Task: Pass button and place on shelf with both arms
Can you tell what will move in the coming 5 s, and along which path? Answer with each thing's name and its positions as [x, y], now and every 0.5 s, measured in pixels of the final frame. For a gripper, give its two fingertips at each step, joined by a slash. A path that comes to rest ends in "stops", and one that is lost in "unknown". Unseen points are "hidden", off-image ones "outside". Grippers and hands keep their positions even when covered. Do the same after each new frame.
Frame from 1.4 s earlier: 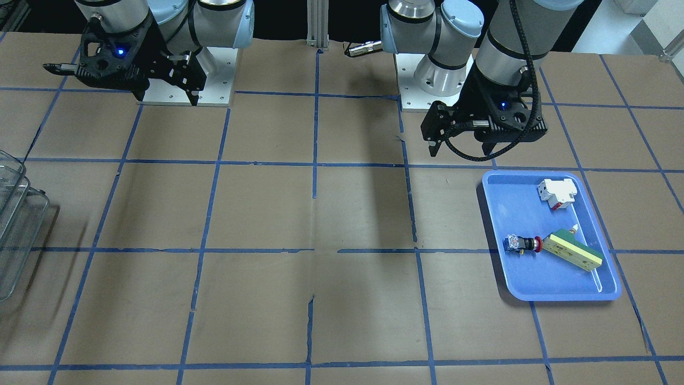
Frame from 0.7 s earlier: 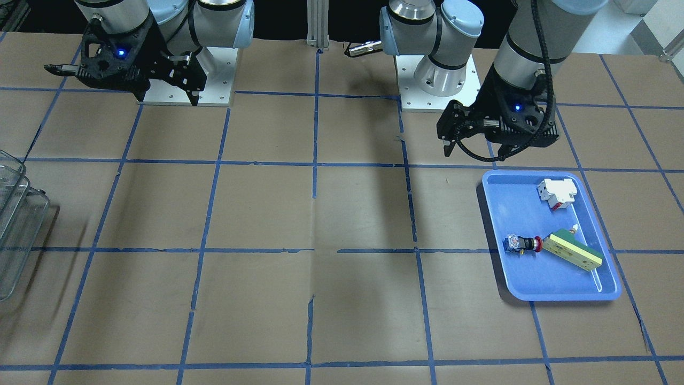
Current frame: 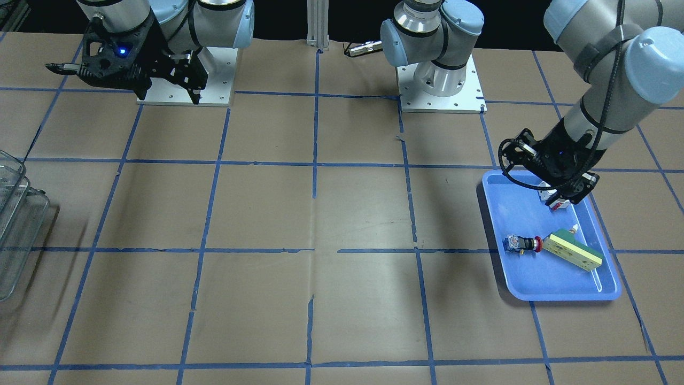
robot's left gripper: [544, 202]/[505, 174] [550, 222]/[520, 190] [558, 221]/[534, 187] [553, 228]/[532, 193] [550, 232]/[532, 197] [546, 238]/[531, 203] [535, 245]/[526, 210] [532, 251]/[525, 216] [535, 258]/[527, 224] [534, 260]/[527, 228] [534, 253]/[530, 239]

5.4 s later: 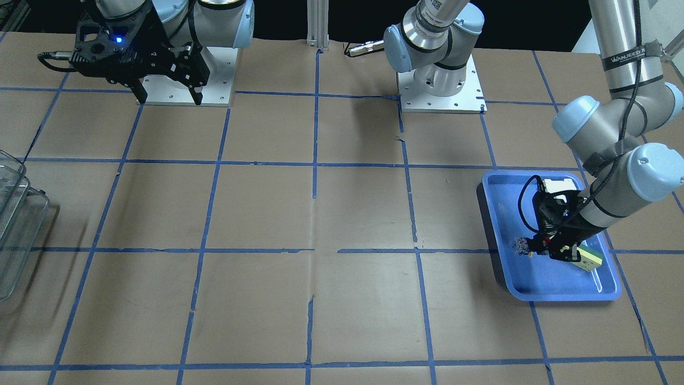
red-capped push button: [530, 246] [445, 237] [360, 227] [289, 205] [238, 170] [232, 162] [230, 161] [228, 158] [225, 155] [225, 152] [225, 149]
robot's left gripper: [538, 252]/[535, 239] [477, 257]/[475, 243] [373, 243]/[373, 229] [297, 217]/[299, 202] [252, 182]/[254, 168] [246, 176]/[248, 161] [245, 174]/[247, 160] [244, 175]/[246, 161] [239, 168]/[241, 153] stops
robot's right gripper: [198, 101]/[148, 100] [198, 100]/[147, 110] [209, 102]/[166, 130] [222, 108]/[188, 144] [217, 134]/[186, 173] [196, 140]/[164, 183] [204, 132]/[176, 176] [217, 127]/[193, 171] [224, 127]/[203, 170] [227, 125]/[205, 169] [228, 127]/[208, 168]

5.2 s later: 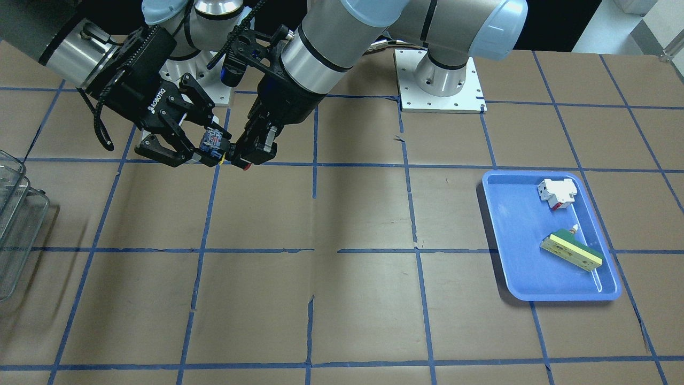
red-capped push button: [224, 148] [224, 147] [223, 146] [196, 153] [143, 168] [63, 166] [12, 163] hidden hidden hidden hidden
robot's left gripper: [237, 165]/[239, 150] [236, 167]/[239, 153] [238, 174]/[240, 137] [269, 177]/[261, 136] [371, 167]/[338, 132] [453, 154]/[406, 129] [485, 142]/[434, 130] [500, 132]/[449, 124] [498, 135]/[448, 129] stops
robot's right gripper: [228, 135]/[214, 164] [227, 139]/[217, 161] [227, 140]/[218, 160] [219, 146]/[209, 165] [160, 159]/[146, 178] [61, 159]/[39, 175] outside outside outside outside outside

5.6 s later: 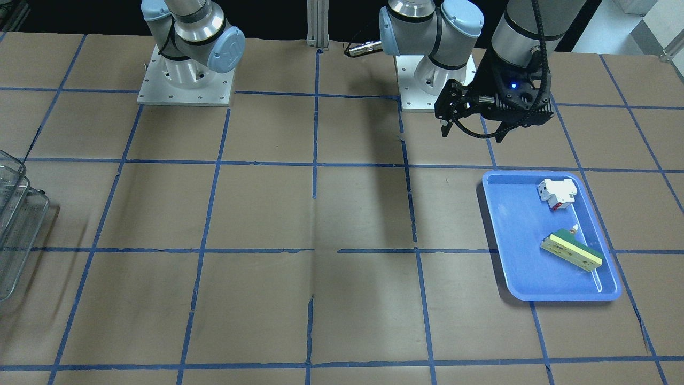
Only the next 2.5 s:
robot's right gripper: outside [4, 140]/outside [117, 117]/[61, 122] [196, 100]/[146, 94] [206, 89]/[158, 82] [191, 96]/[143, 86]

